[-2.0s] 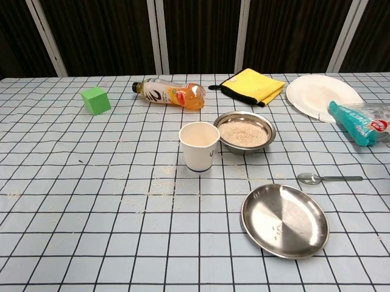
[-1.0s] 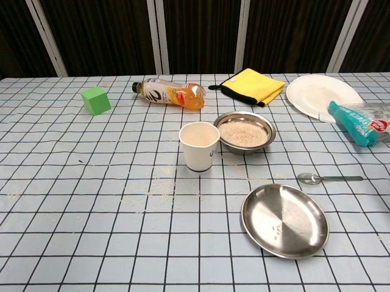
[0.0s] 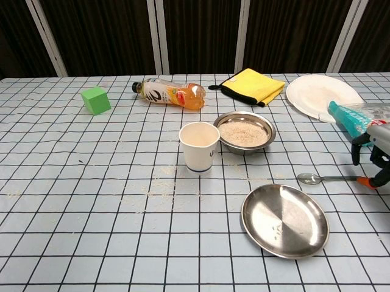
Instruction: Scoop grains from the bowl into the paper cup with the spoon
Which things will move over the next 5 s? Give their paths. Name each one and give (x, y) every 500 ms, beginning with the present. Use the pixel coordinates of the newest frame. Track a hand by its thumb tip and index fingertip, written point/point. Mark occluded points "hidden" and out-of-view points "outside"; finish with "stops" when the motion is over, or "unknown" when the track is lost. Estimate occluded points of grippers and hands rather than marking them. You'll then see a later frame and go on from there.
clear plastic spoon: (327, 178) (327, 178) (327, 178) (326, 178) (325, 175) (327, 144) (304, 114) (279, 108) (269, 118) (266, 122) (265, 126)
five-fingered robot hand: (358, 179)/(356, 164) (347, 181)/(346, 169) (346, 182)/(346, 172) (345, 181)/(346, 175) (344, 177)/(345, 173) (348, 147)/(348, 141) (324, 112)/(323, 106) (296, 101)/(293, 96) (280, 111)/(277, 106) (276, 116)/(273, 110) (278, 122)/(276, 116)

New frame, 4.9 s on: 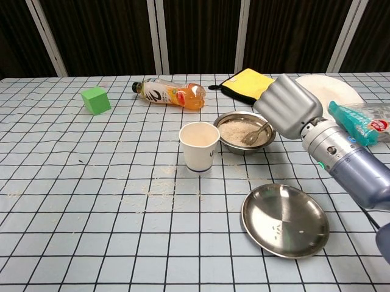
clear plastic spoon: (264, 127) (269, 121) (281, 120) (282, 101) (261, 85) (241, 97) (237, 109) (230, 119) (221, 119) (217, 122) (221, 119)
five-fingered robot hand: (277, 122)/(274, 117) (286, 120)/(285, 114) (297, 119)/(297, 114) (300, 101)/(300, 96) (283, 83)/(281, 77) (261, 92)/(259, 86) (256, 104)/(253, 98) (249, 113)/(245, 107) (239, 112)/(235, 105) (233, 115)/(229, 109) (238, 111)/(233, 106)

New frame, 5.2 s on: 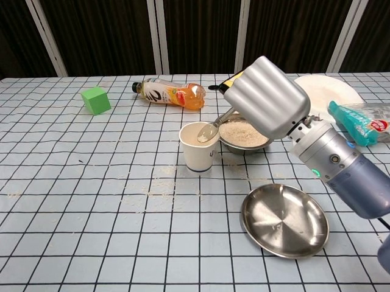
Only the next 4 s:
clear plastic spoon: (224, 117) (218, 114) (219, 114) (225, 114) (246, 106) (302, 136) (319, 182) (312, 196) (305, 195)
five-fingered robot hand: (241, 109)/(236, 103) (236, 106)/(232, 100) (238, 106)/(233, 100) (243, 107)/(240, 100) (266, 101)/(263, 94) (324, 131)/(322, 123) (341, 177)/(338, 169) (350, 189)/(337, 167) (372, 181)/(342, 135)

